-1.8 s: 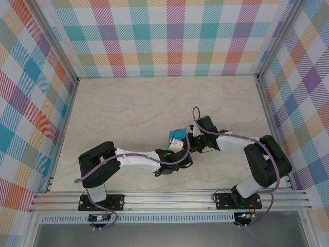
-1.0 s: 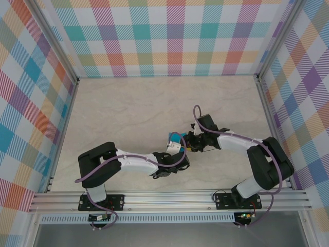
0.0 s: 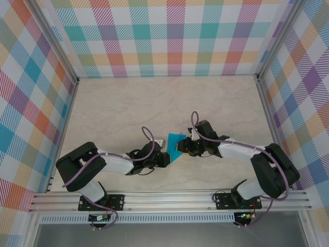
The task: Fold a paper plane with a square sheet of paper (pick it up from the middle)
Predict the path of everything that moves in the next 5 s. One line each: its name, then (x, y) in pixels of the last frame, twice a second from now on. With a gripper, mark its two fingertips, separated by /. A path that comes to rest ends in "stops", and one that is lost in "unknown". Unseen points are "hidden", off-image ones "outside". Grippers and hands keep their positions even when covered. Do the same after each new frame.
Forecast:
robot's right gripper: (177, 149)/(181, 151) (172, 148)/(173, 148) (169, 144)/(171, 145) (170, 145)/(171, 146) (170, 145)/(172, 146) (171, 143)/(172, 143) (170, 146)/(172, 146) (169, 140)/(171, 141) (168, 141)/(170, 142) (173, 142)/(175, 143) (168, 139)/(169, 140)

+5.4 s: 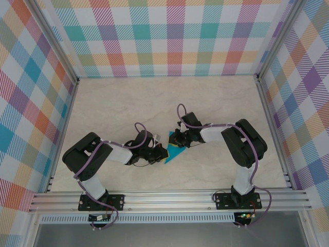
robot's left gripper: (169, 157)/(169, 157) (165, 158)/(168, 156) (164, 159)/(165, 159) (161, 155)/(164, 154) (166, 159)/(168, 158) (167, 159)/(169, 158) (168, 159)/(168, 159) (168, 161)/(168, 161) (168, 162)/(168, 162) stops

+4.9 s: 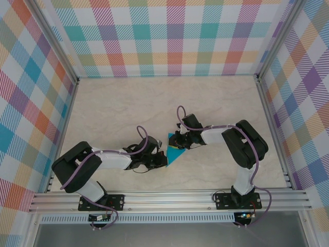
robot's left gripper: (167, 164)/(167, 164) (168, 165)/(168, 165) (169, 165)/(169, 165) (161, 166)/(163, 166) (171, 159)/(172, 158) (171, 164)/(172, 163) (170, 165)/(171, 165) (169, 168)/(169, 168) (161, 173)/(162, 173) (167, 160)/(168, 159) (171, 155)/(172, 155)

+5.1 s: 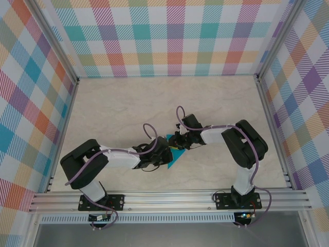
teal folded paper: (175, 147) (175, 147) (174, 147) (174, 147) (174, 147) (174, 147) (174, 147) (173, 149) (172, 150) (171, 151) (170, 152)
robot's left gripper: (171, 157)/(171, 157) (170, 157)/(170, 157) (170, 157)/(170, 157) (169, 158)/(169, 158) (168, 158)/(168, 158) (168, 158)/(168, 158) (168, 158)/(168, 158) (167, 160)/(167, 160) (167, 161)/(167, 161) (167, 161)/(167, 161) (163, 164)/(163, 164)
robot's right gripper: (169, 146)/(170, 146) (174, 141)/(176, 142) (171, 148)/(171, 148) (170, 148)/(171, 148) (172, 143)/(173, 143) (174, 139)/(175, 139) (178, 133)/(179, 133) (182, 127)/(183, 128) (171, 143)/(172, 143) (174, 141)/(174, 142) (179, 131)/(180, 131)

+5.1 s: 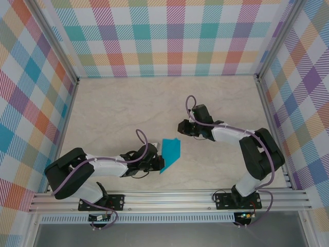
teal folded paper: (170, 152) (169, 153) (169, 153) (169, 153) (169, 153) (167, 155) (166, 156) stops
robot's left gripper: (163, 165)/(163, 165) (162, 165)/(162, 165) (162, 165)/(163, 165) (163, 165)/(163, 165) (163, 165)/(163, 165) (163, 165)/(163, 165) (159, 167)/(159, 167) (156, 167)/(156, 167) (145, 163)/(148, 163) (139, 161)/(144, 160) (139, 151)/(148, 147)
robot's right gripper: (178, 129)/(179, 130) (165, 155)/(166, 155) (168, 153)/(169, 153) (172, 143)/(173, 143) (170, 149)/(171, 149) (170, 150)/(171, 150) (168, 147)/(171, 147) (175, 148)/(179, 148) (173, 150)/(181, 151) (174, 151)/(184, 152) (179, 146)/(188, 150)

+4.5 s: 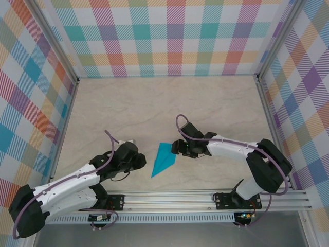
robot's left gripper: (139, 161)/(144, 159) (139, 151)/(148, 147) (148, 155)/(159, 151) (148, 157)/(159, 154) (147, 163)/(159, 161) (151, 166)/(163, 166) (150, 165)/(159, 164) (152, 164)/(158, 163) (155, 164)/(160, 163) stops
robot's right gripper: (174, 151)/(184, 152) (179, 146)/(188, 150) (177, 153)/(186, 156) (177, 159)/(184, 164) (172, 159)/(180, 164) (174, 160)/(181, 165) (171, 160)/(178, 164) (171, 160)/(177, 165) (171, 160)/(178, 164) stops

